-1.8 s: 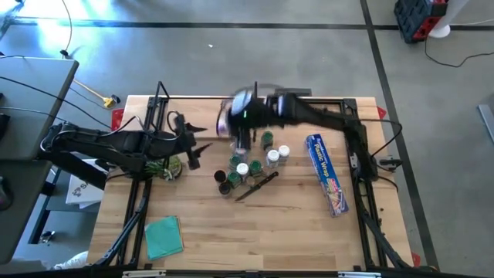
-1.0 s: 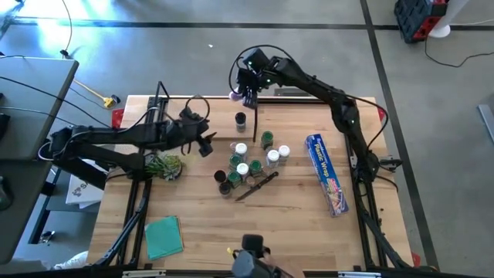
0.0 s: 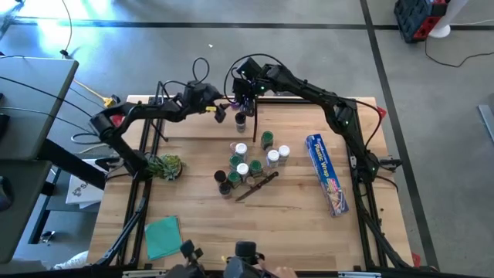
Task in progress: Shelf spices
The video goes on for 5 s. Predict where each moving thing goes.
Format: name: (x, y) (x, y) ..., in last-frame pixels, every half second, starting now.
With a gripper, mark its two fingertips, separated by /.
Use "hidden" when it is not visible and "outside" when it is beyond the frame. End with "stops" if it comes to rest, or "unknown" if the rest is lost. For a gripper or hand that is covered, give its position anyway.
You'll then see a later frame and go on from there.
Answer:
black-capped spice jar with purple label: (238, 103) (238, 103) (240, 103) (241, 105) (241, 107) (241, 110) stops
robot's left gripper: (225, 96)/(231, 104) (228, 96)/(234, 104) (221, 99)/(227, 107) (215, 104)/(221, 113) (214, 105)/(219, 114) (211, 102)/(217, 112) stops
robot's right gripper: (237, 105)/(238, 96) (233, 103)/(234, 95) (236, 102)/(238, 94) (236, 105)/(239, 97) (236, 109)/(240, 100) (235, 110)/(239, 100) (223, 99)/(228, 89) (233, 104)/(238, 94) (237, 93)/(243, 82) (243, 99)/(247, 88) (235, 100)/(239, 89)

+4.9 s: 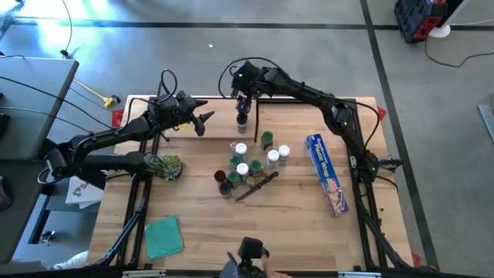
robot's left gripper: (208, 102)/(214, 111) (208, 102)/(214, 112) (208, 102)/(214, 112) (213, 123)/(213, 137) (201, 149)/(196, 166) (192, 155)/(187, 171) (192, 152)/(189, 168) stops
robot's right gripper: (238, 99)/(242, 88) (237, 104)/(241, 93) (236, 99)/(240, 89) (241, 121)/(243, 108) (228, 188)/(227, 173) (220, 192)/(223, 179) (222, 196)/(225, 182) (220, 195)/(223, 180) (221, 189)/(224, 173) (222, 194)/(225, 178) (221, 195)/(225, 180)

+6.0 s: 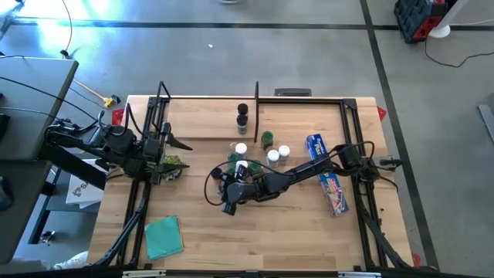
black-capped jar of red spice: (224, 188) hidden hidden (234, 90) (198, 80) (190, 107) (186, 115) (183, 122) (181, 127) stops
robot's left gripper: (193, 150)/(190, 166) (193, 147)/(191, 163) (191, 142)/(191, 157) (191, 133)/(194, 148) (199, 126)/(203, 142) (196, 124)/(201, 140) (184, 117)/(191, 133) (189, 120)/(194, 135) (177, 119)/(180, 136) (177, 125)/(179, 142) (182, 128)/(183, 142)
robot's right gripper: (219, 193)/(222, 183) (211, 162)/(215, 151) (223, 82)/(229, 74) (224, 84)/(229, 78) (195, 81)/(200, 70) (187, 109)/(192, 97) (188, 112)/(193, 101) (184, 117)/(187, 105) (184, 131)/(186, 118) stops

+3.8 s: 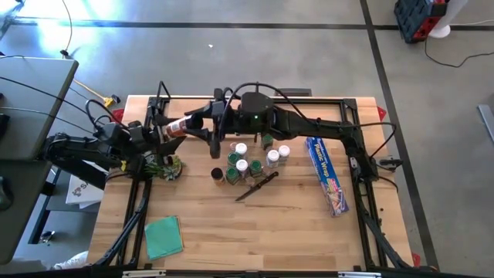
black-capped jar of red spice: (181, 127) (181, 127) (181, 127) (182, 128) (182, 128) (182, 129) (200, 104) (223, 73) (241, 83) (245, 90) (243, 100)
robot's left gripper: (182, 120)/(185, 136) (174, 119)/(177, 136) (178, 126)/(180, 142) (186, 132)/(186, 139) (178, 131)/(179, 135) (180, 131)/(180, 135) (182, 118)/(185, 125) (195, 122)/(199, 129) (207, 128)/(210, 134) (213, 112)/(216, 117) (218, 110)/(222, 114)
robot's right gripper: (184, 130)/(185, 116) (185, 132)/(186, 119) (182, 129)/(183, 116) (182, 132)/(183, 119) (184, 134)/(185, 120) (186, 136)/(187, 123) (204, 88)/(207, 77) (223, 76)/(226, 66) (238, 89)/(239, 80) (242, 95)/(244, 87) (240, 99)/(242, 91)

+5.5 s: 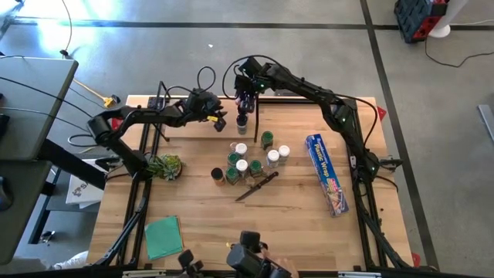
robot's left gripper: (224, 107)/(227, 112) (225, 108)/(229, 113) (227, 109)/(230, 114) (227, 110)/(230, 114) (226, 110)/(230, 114) (227, 110)/(230, 114) (230, 106)/(233, 110) (235, 107)/(238, 112) (234, 110)/(236, 115) (232, 116)/(234, 122) (230, 123)/(231, 130)
robot's right gripper: (240, 102)/(242, 94) (241, 105)/(242, 97) (241, 107)/(242, 98) (238, 104)/(240, 94) (241, 88)/(244, 77) (241, 97)/(243, 86) (241, 97)/(243, 86) (243, 98)/(245, 86) (248, 107)/(249, 95) (257, 122)/(259, 110) (248, 154)/(248, 139)

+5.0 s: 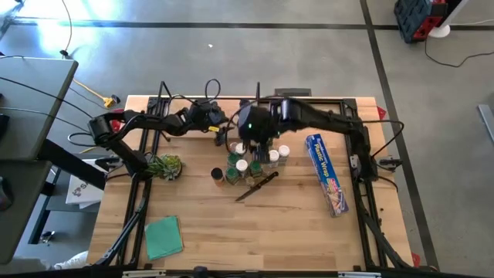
black-capped jar of orange spice: (218, 177) (218, 177) (218, 177) (218, 177) (218, 177) (218, 176) (216, 173) hidden (243, 82) (245, 93) (242, 96)
robot's left gripper: (232, 123)/(233, 129) (215, 141)/(215, 149) (199, 180)/(197, 190) (197, 188)/(195, 198) (198, 186)/(196, 196) (198, 185)/(196, 196) (197, 185)/(196, 195) (195, 176)/(194, 187) (198, 170)/(197, 180) (203, 160)/(203, 169) (204, 154)/(205, 164)
robot's right gripper: (249, 152)/(249, 137) (240, 166)/(241, 150) (221, 184)/(220, 169) (214, 180)/(210, 164) (220, 180)/(212, 166) (222, 184)/(213, 172) (216, 180)/(211, 171) (219, 114)/(220, 103) (239, 82)/(242, 74) (243, 93)/(246, 85) (239, 97)/(243, 90)

